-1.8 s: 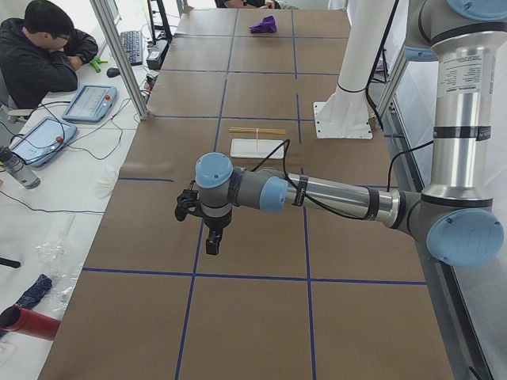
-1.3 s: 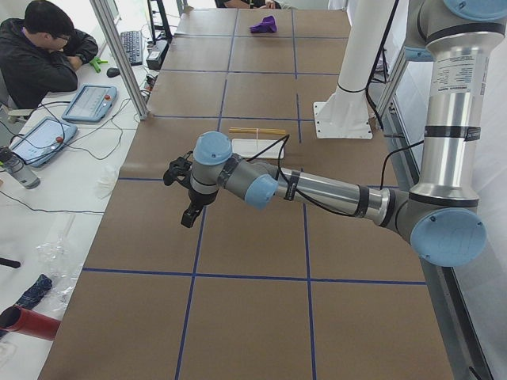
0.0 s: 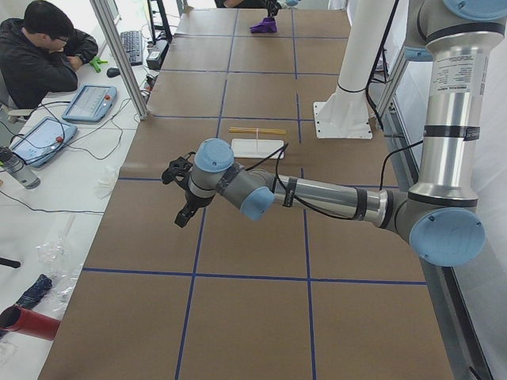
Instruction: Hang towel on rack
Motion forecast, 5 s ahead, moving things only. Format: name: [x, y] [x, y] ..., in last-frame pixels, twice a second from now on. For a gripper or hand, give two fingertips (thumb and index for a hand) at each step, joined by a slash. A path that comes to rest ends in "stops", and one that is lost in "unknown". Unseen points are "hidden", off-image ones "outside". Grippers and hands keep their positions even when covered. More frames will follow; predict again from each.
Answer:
purple towel: [264, 25] [259, 26] [241, 30] [223, 38] hidden hidden hidden hidden [239, 80] [241, 81] [241, 85]
human hand on the right: [70, 63]/[74, 70] [70, 63]/[74, 70] [70, 63]/[74, 70] [70, 63]/[74, 70] [71, 63]/[74, 70] [72, 63]/[75, 70] [73, 62]/[75, 69] [65, 45]/[67, 45] [59, 29]/[59, 23] [59, 28]/[61, 20] [64, 38]/[65, 33]
robot's left gripper: [183, 223]/[200, 203] [182, 223]/[200, 203] [180, 220]/[199, 201] [184, 195]/[202, 178] [196, 150]/[204, 129] [216, 114]/[216, 94] [232, 99]/[225, 80] [240, 95]/[232, 78] [244, 92]/[237, 76] [243, 89]/[238, 76] [242, 85]/[240, 80]
robot's right gripper: [271, 22]/[267, 19] [262, 21]/[262, 21] [238, 19]/[238, 19] [222, 27]/[222, 27] [219, 41]/[218, 41] [226, 55]/[226, 55] [238, 66]/[237, 66] [243, 66]/[242, 66] [243, 65]/[243, 65] [245, 66]/[245, 66] [247, 66]/[247, 66]

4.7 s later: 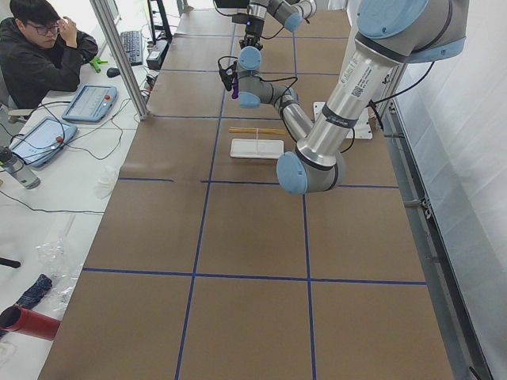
purple towel: [242, 82] [241, 86] [241, 91] [241, 103] [241, 117] [242, 127] [242, 134] hidden hidden hidden [243, 136]
human hand on the right: [59, 28]/[61, 19] [66, 43]/[68, 41] [73, 58]/[75, 63] [76, 62]/[77, 68] stops
robot's left gripper: [243, 87]/[239, 78] [241, 83]/[241, 82] [240, 82]/[240, 82] [241, 86]/[240, 85] [244, 96]/[243, 96] [239, 119]/[239, 119] [243, 141]/[243, 141] [243, 148]/[243, 148] [241, 158]/[242, 147] [230, 190]/[238, 170] [209, 230]/[223, 210]
robot's right gripper: [246, 66]/[246, 66] [248, 66]/[247, 66] [248, 67]/[247, 66] [254, 67]/[245, 64] [248, 62]/[241, 55] [236, 47]/[228, 39] [235, 32]/[225, 25] [235, 25]/[226, 18] [237, 19]/[228, 12] [244, 8]/[238, 2] [252, 4]/outside

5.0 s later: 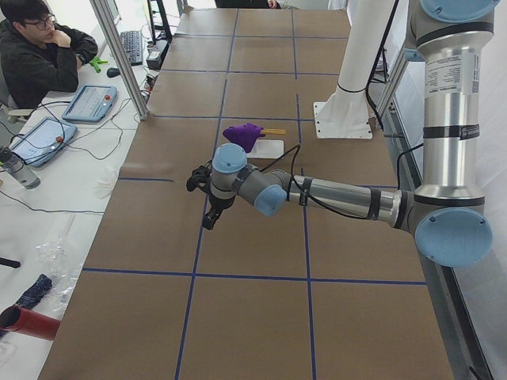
human hand on the left: [49, 39]/[44, 41] [49, 38]/[45, 40] [49, 37]/[47, 39] [49, 36]/[48, 39] [50, 36]/[49, 39] [52, 35]/[51, 37] [54, 34]/[55, 32] stops
robot's left gripper: [210, 227]/[224, 207] [208, 262]/[220, 237] [224, 280]/[231, 252] [224, 267]/[231, 240] [221, 270]/[229, 243] stops

